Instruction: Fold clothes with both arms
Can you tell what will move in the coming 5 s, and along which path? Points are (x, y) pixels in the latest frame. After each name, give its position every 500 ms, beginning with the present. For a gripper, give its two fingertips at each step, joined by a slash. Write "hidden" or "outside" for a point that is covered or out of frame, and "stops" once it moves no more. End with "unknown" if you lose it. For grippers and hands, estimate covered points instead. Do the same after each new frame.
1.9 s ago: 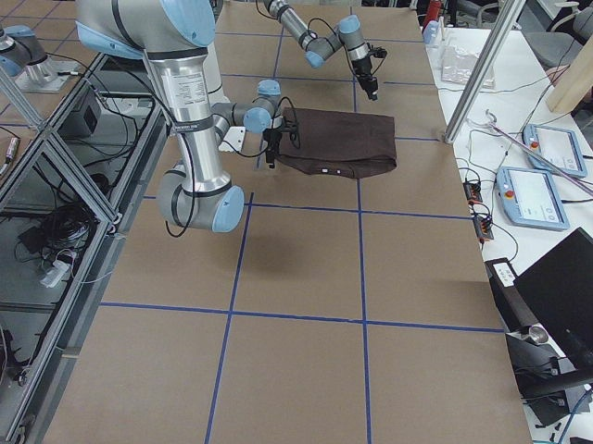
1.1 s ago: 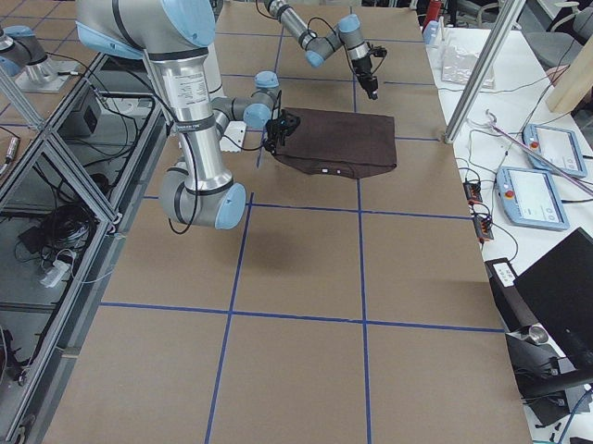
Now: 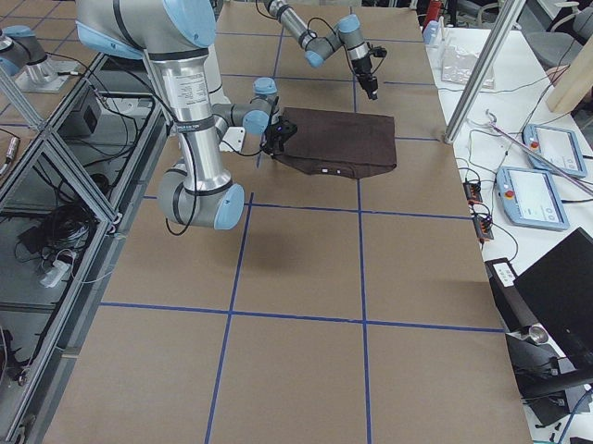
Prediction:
robot's left gripper: (371, 98)/(375, 99) (371, 98)/(375, 99) (370, 98)/(374, 99) (337, 93)/(341, 93) (292, 105)/(296, 106) (282, 109)/(287, 111) (281, 110)/(285, 112) (282, 109)/(282, 109) (274, 94)/(274, 94) (281, 85)/(281, 85) (310, 86)/(310, 86)
robot's right gripper: (282, 150)/(273, 158) (277, 154)/(276, 155) (276, 152)/(276, 152) (275, 150)/(274, 150) (274, 151)/(274, 151) (274, 151)/(274, 151) (274, 150)/(274, 151) (274, 149)/(274, 150) (269, 141)/(269, 141) (285, 128)/(284, 129) (316, 127)/(315, 127)

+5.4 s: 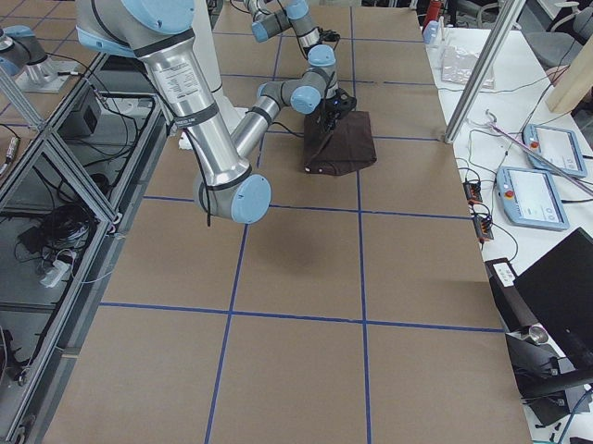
robot's left gripper: (330, 86)/(330, 86) (354, 95)/(354, 95) (372, 92)/(377, 94) (358, 74)/(363, 79) (363, 34)/(360, 41) outside/(355, 1) outside outside outside/(331, 0) outside/(330, 0) outside/(323, 1)
robot's right gripper: (333, 128)/(332, 129) (355, 137)/(355, 137) (389, 142)/(384, 149) (393, 158)/(383, 176) (395, 208)/(392, 232) (381, 253)/(382, 282) (356, 257)/(359, 287) (348, 265)/(352, 296) (348, 268)/(354, 298) stops

